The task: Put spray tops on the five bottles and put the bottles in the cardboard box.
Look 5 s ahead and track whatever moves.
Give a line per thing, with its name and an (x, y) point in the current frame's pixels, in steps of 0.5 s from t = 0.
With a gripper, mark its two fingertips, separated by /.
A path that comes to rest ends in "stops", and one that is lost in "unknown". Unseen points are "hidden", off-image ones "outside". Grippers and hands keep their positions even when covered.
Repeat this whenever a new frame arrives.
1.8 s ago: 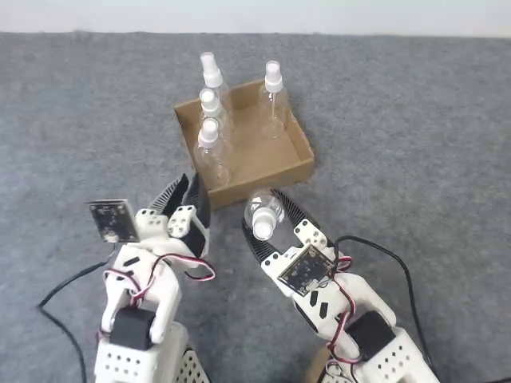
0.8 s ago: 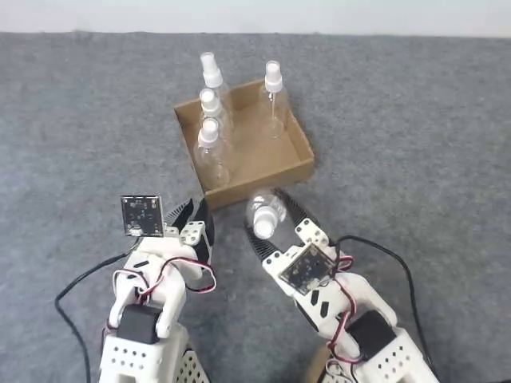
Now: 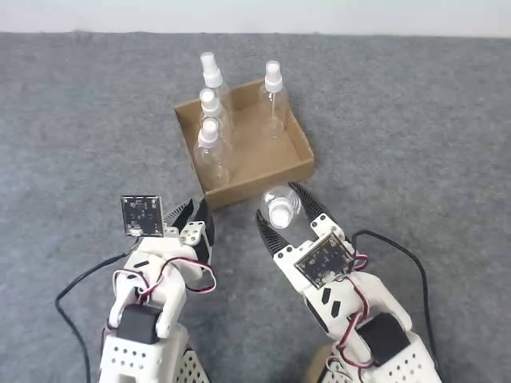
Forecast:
clear spray bottle with white top: (280, 206) (292, 195) (286, 175) (281, 150) (277, 139) (272, 130) (269, 124) (275, 127) (276, 135) stops
right gripper: (257, 209)/(289, 182) (266, 196)/(302, 169) (261, 179)/(297, 152) (260, 156)/(296, 132) (257, 145)/(293, 124) (253, 138)/(289, 120) (251, 132)/(287, 118) (257, 132)/(293, 120) (258, 142)/(294, 130) stops

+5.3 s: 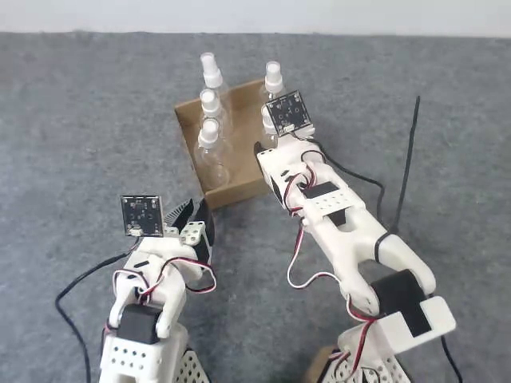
clear spray bottle with white top: (274, 135) (278, 136) (281, 136) stops
right gripper: (256, 142)/(292, 130) (260, 145)/(295, 133) (263, 147)/(296, 135) (263, 147)/(297, 135) (268, 154)/(300, 142) (271, 160)/(301, 148) (274, 166)/(302, 154) (276, 172)/(303, 160) (278, 170)/(303, 159) (282, 165)/(304, 157) (285, 162)/(304, 155)

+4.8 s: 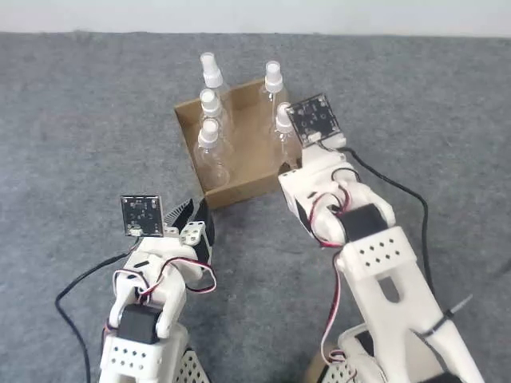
right gripper: (283, 163)/(303, 156) (286, 160)/(304, 154) (289, 158)/(304, 153) (292, 156)/(304, 152) (292, 154)/(305, 150) (293, 152)/(306, 147) (294, 152)/(308, 147) (301, 155)/(318, 146) (309, 156)/(327, 147) (333, 148)/(353, 141) (362, 143)/(382, 138)

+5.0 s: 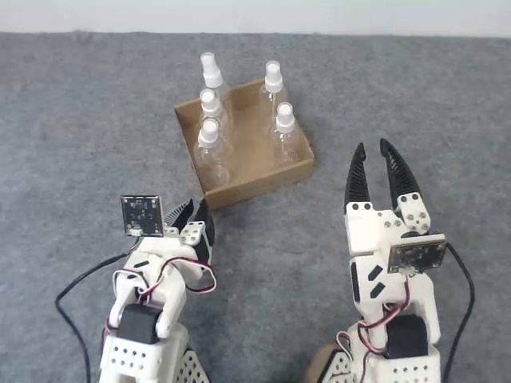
right gripper: (362, 143)/(382, 138) (380, 144)/(401, 142) (379, 160)/(398, 160) (378, 164)/(397, 163) (372, 180)/(389, 180) (364, 197)/(382, 197) (346, 216)/(362, 217) (331, 235)/(346, 236) (331, 252)/(347, 253) (331, 257)/(347, 258) (331, 259)/(347, 260)

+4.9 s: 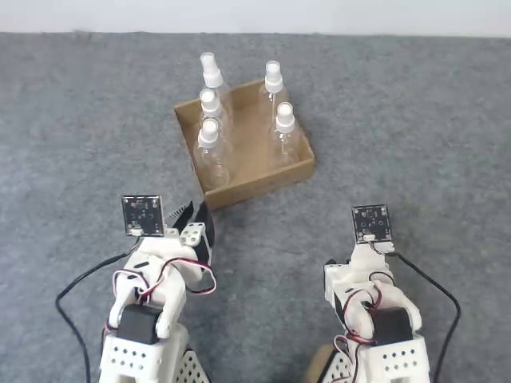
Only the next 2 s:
left gripper: (192, 201)/(204, 201) (192, 217)/(204, 217) (190, 239)/(202, 239) (190, 244)/(202, 244) (190, 244)/(202, 244)

